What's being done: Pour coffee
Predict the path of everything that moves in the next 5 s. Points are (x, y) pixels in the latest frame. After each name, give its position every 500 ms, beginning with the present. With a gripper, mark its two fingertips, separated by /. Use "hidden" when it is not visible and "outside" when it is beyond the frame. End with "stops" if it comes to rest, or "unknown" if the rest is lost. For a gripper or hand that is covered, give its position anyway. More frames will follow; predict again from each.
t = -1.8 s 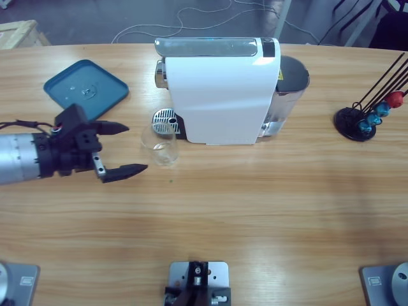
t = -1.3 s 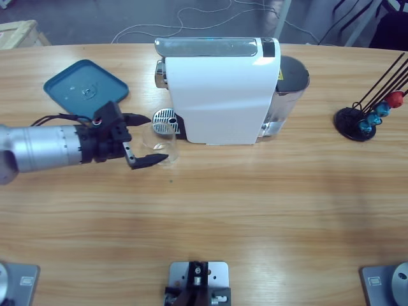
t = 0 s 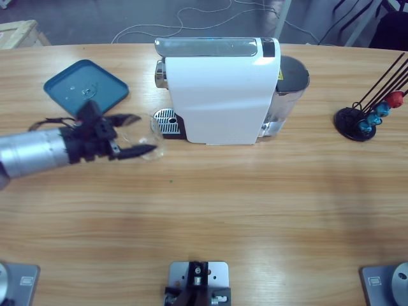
clear glass cup: (143, 136) (149, 121) (155, 111) (159, 107) stops
robot's left gripper: (136, 136)/(136, 136) (125, 95)/(125, 95) (148, 106)/(148, 106) (153, 104)/(153, 104) (144, 90)/(159, 119) (70, 96)/(95, 119) (58, 108)/(79, 141) (58, 108)/(79, 141) (59, 109)/(82, 141) (62, 110)/(84, 142) (65, 112)/(88, 144)
robot's right gripper: outside outside outside outside outside outside outside outside outside outside (232, 4)/(232, 4)

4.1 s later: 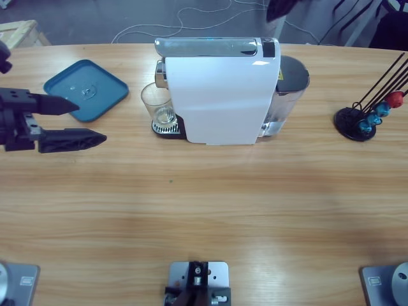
robot's left gripper: (60, 109)/(82, 141) (62, 110)/(84, 142) (65, 112)/(88, 144) (68, 114)/(92, 145) (68, 114)/(93, 144) (68, 114)/(92, 144) (62, 114)/(87, 144) (60, 114)/(85, 144) (56, 110)/(80, 141) (38, 101)/(64, 134) (26, 95)/(56, 130)
robot's right gripper: outside outside (233, 5)/(233, 5) (235, 7)/(235, 7) outside outside outside outside outside outside (337, 83)/(378, 66)

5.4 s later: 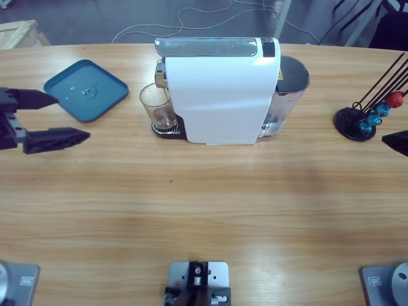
robot's left gripper: (38, 103)/(66, 140) (40, 106)/(68, 142) (44, 108)/(71, 144) (57, 114)/(82, 151) (87, 81)/(98, 119) (124, 76)/(132, 109) (141, 83)/(148, 115) (131, 71)/(138, 108) (119, 78)/(128, 113) (129, 75)/(138, 108) (135, 81)/(143, 113)
robot's right gripper: (360, 86)/(400, 62) (348, 108)/(379, 72) (356, 116)/(381, 77) (355, 112)/(382, 75) (346, 115)/(373, 80) (344, 125)/(372, 90) (349, 133)/(376, 98) (349, 129)/(377, 95) (354, 127)/(382, 92) stops

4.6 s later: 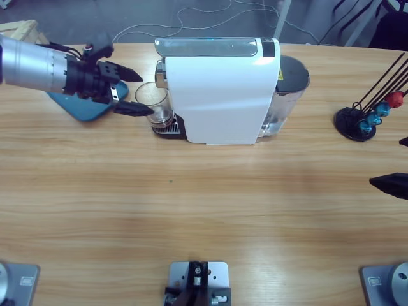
clear glass cup: (155, 105) (155, 105) (155, 105) (156, 107) (134, 102) (89, 87) (74, 80) stops
robot's left gripper: (130, 78)/(139, 110) (136, 81)/(144, 113) (142, 84)/(148, 110) (147, 98)/(147, 98) (140, 105)/(140, 105) (66, 70)/(66, 70) (54, 71)/(78, 82) (31, 52)/(62, 61) outside outside outside
robot's right gripper: (353, 127)/(381, 92) (351, 126)/(379, 91) (351, 126)/(379, 91) (351, 125)/(380, 90) (352, 124)/(380, 90) (351, 123)/(380, 89) (334, 119)/(364, 87) (346, 115)/(375, 83) (372, 119)/(401, 83) (381, 127)/outside (391, 129)/outside

